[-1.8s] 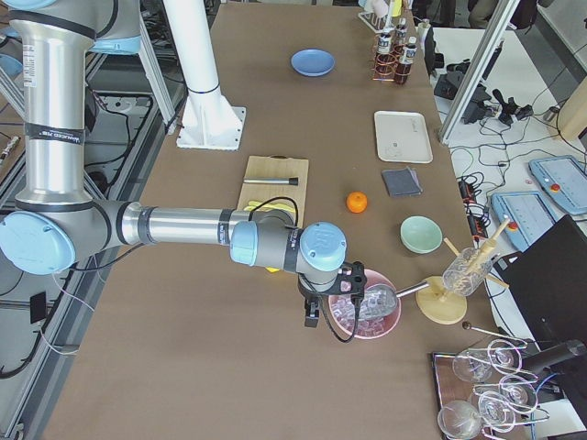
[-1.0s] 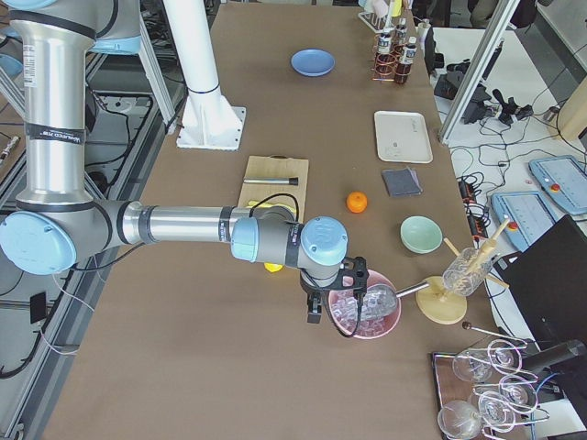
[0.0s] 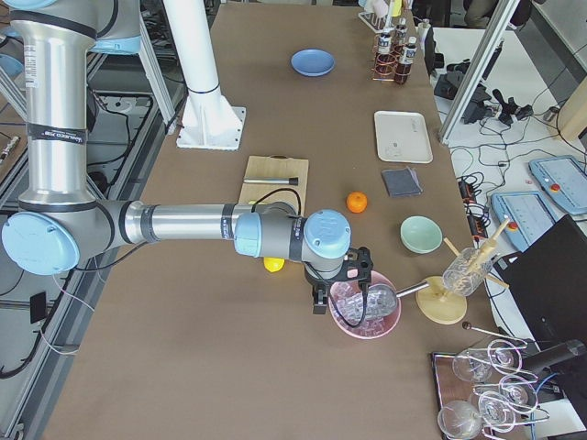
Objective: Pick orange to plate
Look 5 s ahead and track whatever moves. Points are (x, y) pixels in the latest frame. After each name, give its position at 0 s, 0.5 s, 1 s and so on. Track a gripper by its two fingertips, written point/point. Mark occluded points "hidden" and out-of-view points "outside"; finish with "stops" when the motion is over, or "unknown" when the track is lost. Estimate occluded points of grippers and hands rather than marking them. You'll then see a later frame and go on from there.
blue plate: (313, 62) (313, 62) (313, 62) (313, 62) (311, 64) (316, 61) (326, 74) (334, 100) (331, 111) (327, 123) (326, 129)
robot's left gripper: outside outside/(336, 4) (330, 32)/(328, 37) (321, 53)/(318, 58) (317, 58)/(316, 60) (317, 52)/(317, 53) (332, 58)/(332, 58) (332, 97)/(332, 97) (326, 115)/(326, 116) (329, 107)/(330, 111) (341, 60)/(340, 65)
robot's right gripper: (319, 271)/(319, 305) (327, 256)/(329, 288) (328, 237)/(329, 265) (329, 233)/(331, 260) stops

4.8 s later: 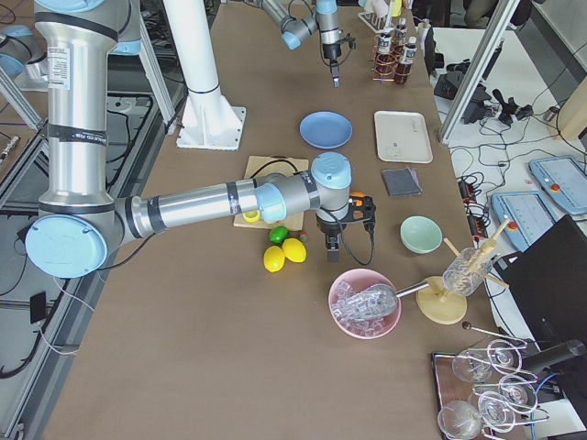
orange fruit: (357, 202) (357, 202) (357, 202) (357, 202) (357, 202) (357, 202) (357, 202) (357, 202) (357, 202) (352, 188) (344, 162)
robot's left gripper: (337, 82)/(338, 86) (345, 31)/(342, 38) outside/(337, 1) outside outside stops
robot's right gripper: (331, 231)/(333, 259) (331, 231)/(332, 259) (332, 228)/(335, 255) (348, 207)/(350, 229) (361, 189)/(363, 209) (359, 185)/(360, 204) (356, 188)/(358, 207) (355, 192)/(357, 211) (354, 193)/(356, 212) (355, 194)/(355, 209) (357, 164)/(355, 177)

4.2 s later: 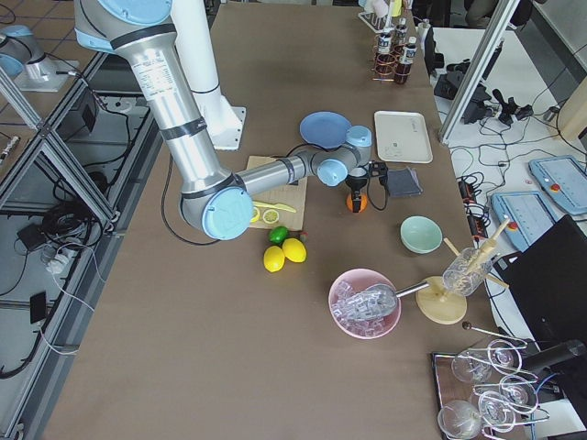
orange fruit: (357, 202) (348, 176) (340, 150) (331, 124) (329, 126) (328, 128) (327, 129) (327, 129) hidden hidden (327, 129)
robot's right gripper: (354, 195)/(355, 212) (357, 183)/(357, 197) (352, 146)/(348, 158) (333, 123)/(327, 133) (327, 125)/(321, 134) (328, 125)/(323, 135) (345, 124)/(341, 136) (374, 157)/(375, 173) (377, 224)/(386, 247) (351, 278)/(358, 310) (334, 303)/(335, 338)

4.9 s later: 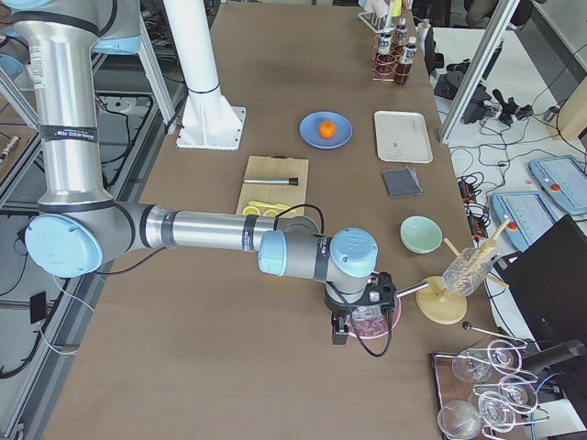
robot's right gripper: (335, 301)/(336, 336) (335, 301)/(335, 337) (337, 296)/(336, 331) (336, 295)/(335, 330) (335, 292)/(335, 327) (334, 290)/(335, 324) (334, 290)/(335, 324) (334, 289)/(335, 323) (335, 288)/(336, 322) stops

